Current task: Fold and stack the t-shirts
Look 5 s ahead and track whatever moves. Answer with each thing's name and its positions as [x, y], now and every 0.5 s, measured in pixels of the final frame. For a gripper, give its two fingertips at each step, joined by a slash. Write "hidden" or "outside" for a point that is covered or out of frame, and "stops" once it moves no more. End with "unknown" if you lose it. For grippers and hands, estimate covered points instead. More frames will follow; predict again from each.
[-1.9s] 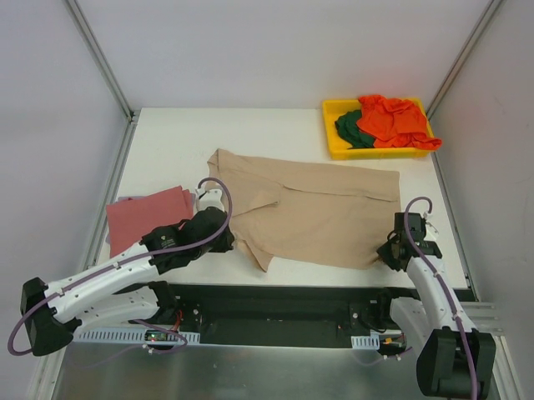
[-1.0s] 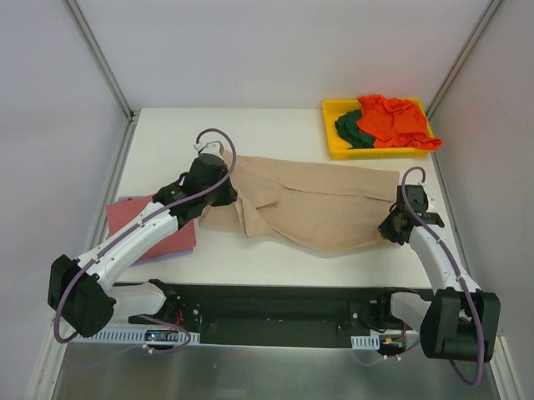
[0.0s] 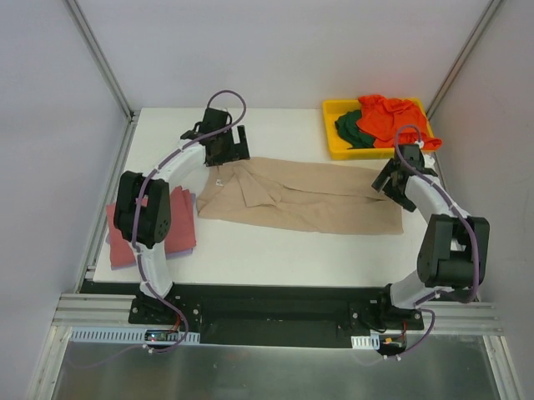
tan t-shirt: [300, 196] [300, 196] [300, 196] [300, 196] [300, 196] [303, 192] [288, 204] [286, 205] [286, 205] [278, 199] [275, 193]
robot's left gripper: [224, 162]/[249, 157] [246, 202]/[270, 196] [256, 194]/[279, 187] [270, 152]/[293, 149] [250, 181]/[274, 174] [257, 165]/[276, 150] [271, 132]/[284, 116] [271, 131]/[284, 117] [265, 157]/[287, 149] [259, 178]/[282, 170] [255, 176]/[279, 169]
robot's right gripper: [381, 191]/[405, 206] [354, 204]/[376, 218] [353, 207]/[375, 220] [356, 207]/[379, 220] [352, 180]/[373, 191] [333, 196]/[354, 207] [275, 253]/[299, 251] [292, 244]/[316, 244] [297, 255]/[321, 255] [285, 256]/[308, 257] [274, 246]/[297, 246]

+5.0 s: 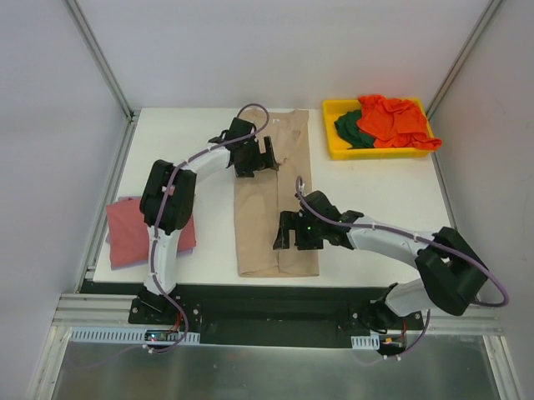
tan t-shirt: [275, 193] [275, 193] [275, 193] [275, 193] [274, 199] [273, 201] [272, 180] [272, 174] stops
robot's left gripper: [256, 174]/[279, 168] [247, 221]/[273, 221] [233, 264]/[256, 263] [239, 269]/[245, 268] [240, 271]/[241, 271] [241, 274]/[242, 274] [239, 220]/[240, 220] [239, 183]/[240, 183] [239, 175]/[246, 172] [219, 192]/[241, 182] [213, 225]/[236, 213]
robot's right gripper: [274, 247]/[297, 247] [297, 234]/[320, 235] [305, 258]/[328, 262] [302, 264]/[320, 268] [314, 276]/[314, 276] [311, 281]/[311, 281] [301, 219]/[301, 219] [302, 187]/[302, 187] [302, 174]/[309, 176] [289, 184]/[311, 183] [246, 187]/[265, 185]

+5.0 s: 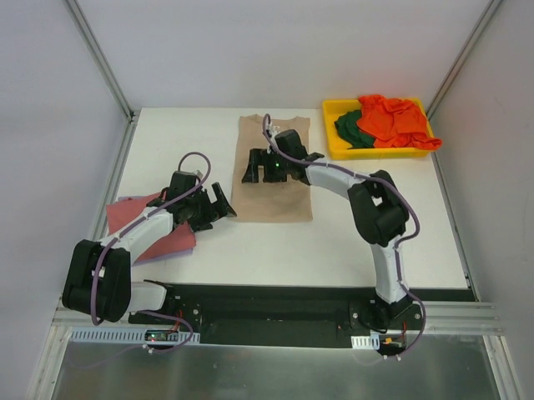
tan t-shirt: [272, 171] [272, 171] [272, 171] [272, 171] [271, 171] [271, 172] [271, 173] [271, 178] [272, 209] [272, 234] [276, 228]
robot's left gripper: [213, 225]/[235, 213] [214, 223]/[237, 211] [211, 220]/[235, 209] [222, 215]/[238, 207] [229, 215]/[236, 211] [233, 216]/[234, 215] [235, 217]/[236, 217] [232, 221]/[232, 221] [217, 223]/[218, 222] [214, 234]/[215, 233] [224, 212]/[225, 212]
robot's right gripper: [244, 181]/[264, 180] [279, 170]/[302, 169] [314, 196]/[339, 200] [324, 205]/[349, 211] [324, 211]/[348, 219] [308, 220]/[332, 228] [303, 215]/[315, 221] [306, 225]/[306, 225] [297, 252]/[297, 252] [293, 276]/[293, 276] [316, 235]/[316, 235]

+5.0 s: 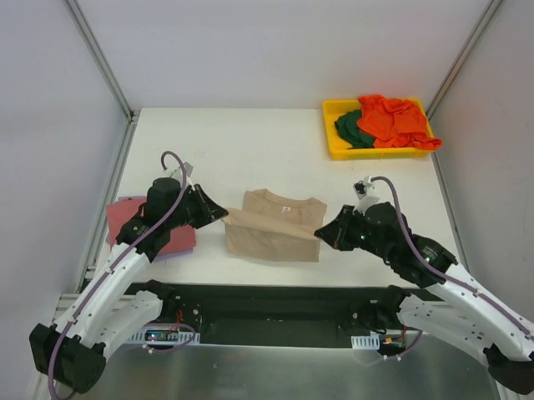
tan t-shirt: [276, 227] [278, 219] [280, 216] [280, 215] [280, 215] [280, 216] [280, 214] [279, 214] [279, 214] [279, 214] [286, 216]
robot's left gripper: [225, 210]/[226, 210] [237, 187]/[238, 187] [242, 183]/[253, 178] [239, 181]/[264, 172] [258, 189]/[282, 182] [255, 189]/[279, 182] [258, 193]/[283, 192] [248, 236]/[272, 233] [241, 219]/[266, 219] [229, 213]/[253, 208] [255, 213]/[257, 213]
robot's right gripper: [318, 232]/[318, 232] [324, 206]/[324, 206] [323, 197]/[328, 200] [305, 192]/[327, 200] [279, 222]/[300, 227] [285, 227]/[306, 233] [290, 210]/[310, 216] [293, 181]/[311, 193] [309, 174]/[328, 183] [329, 213]/[347, 223] [340, 212]/[359, 222]

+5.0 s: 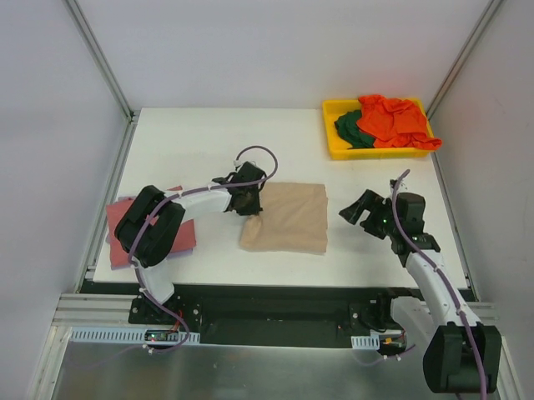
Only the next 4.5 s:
tan t-shirt: [286, 217] [252, 217] [208, 215] [177, 196] [165, 205] [161, 213] [156, 207] [146, 214] [145, 216] [143, 217]
robot's left gripper: [256, 213]/[257, 213] [220, 204]/[222, 204] [181, 195]/[183, 195] [161, 179]/[163, 179] [141, 186]/[143, 186] [127, 206]/[128, 206] [118, 193]/[120, 193] [93, 197]/[127, 199] [111, 183]/[145, 168] [201, 215]/[227, 211]
robot's right gripper: [341, 212]/[360, 222] [354, 210]/[375, 220] [353, 219]/[375, 230] [352, 221]/[375, 233] [354, 223]/[377, 235] [351, 224]/[373, 235] [350, 224]/[372, 236] [350, 225]/[372, 236] [351, 222]/[373, 233] [350, 212]/[371, 219]

